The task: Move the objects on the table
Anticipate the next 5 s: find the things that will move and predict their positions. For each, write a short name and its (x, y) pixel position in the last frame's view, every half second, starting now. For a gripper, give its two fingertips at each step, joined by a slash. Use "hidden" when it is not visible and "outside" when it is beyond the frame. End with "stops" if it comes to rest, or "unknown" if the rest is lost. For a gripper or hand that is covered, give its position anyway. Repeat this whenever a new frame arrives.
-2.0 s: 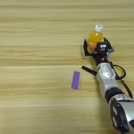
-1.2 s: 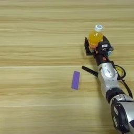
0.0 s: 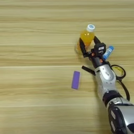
orange juice bottle: (86, 40) (62, 54) (59, 55) (57, 54) stops
black robot gripper: (80, 38)/(95, 36) (57, 55)/(69, 46) (55, 58)/(66, 51) (53, 60)/(64, 49) (52, 61)/(64, 48) (66, 51)/(78, 41) (84, 38)/(95, 33) (102, 25)/(113, 25) (105, 26)/(123, 28) (102, 32)/(123, 36) (100, 38)/(120, 42)

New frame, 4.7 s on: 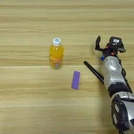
blue glue stick: (107, 54) hidden hidden hidden (107, 54) hidden hidden (109, 39) (94, 53) (75, 71) (57, 88)
black robot gripper: (99, 35)/(120, 39) (100, 40)/(120, 44) (100, 44)/(120, 50) (99, 47)/(118, 52) (99, 48)/(114, 52) (101, 49)/(109, 51) (102, 49)/(109, 51) (105, 40)/(112, 41) (90, 53)/(96, 51) (72, 72)/(75, 67) (53, 91)/(54, 83)

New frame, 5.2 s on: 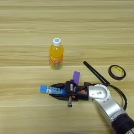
blue glue stick: (53, 91) (52, 89) (52, 89) (53, 86) stops
purple rectangular block: (76, 80) (76, 80) (76, 80) (76, 79) (76, 78) stops
black robot gripper: (49, 94)/(50, 86) (49, 93)/(50, 85) (49, 93)/(50, 85) (48, 94)/(50, 81) (50, 92)/(54, 74) (61, 66)/(72, 47) (77, 40)/(94, 29) (82, 35)/(101, 29) (77, 52)/(92, 43) (81, 62)/(95, 52) (85, 69)/(95, 61)

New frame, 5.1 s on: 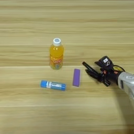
black marker pen: (96, 74) (97, 73) (97, 72) (97, 68) (95, 56) (81, 57) (76, 59) (75, 59) stops
black robot gripper: (85, 70)/(95, 62) (87, 67)/(92, 64) (88, 66)/(91, 64) (89, 62)/(92, 59) (88, 50)/(91, 47) (75, 52)/(78, 49) (68, 54)/(71, 51) (66, 55)/(71, 51) (64, 54)/(73, 49) (64, 52)/(77, 43) (71, 56)/(85, 45)

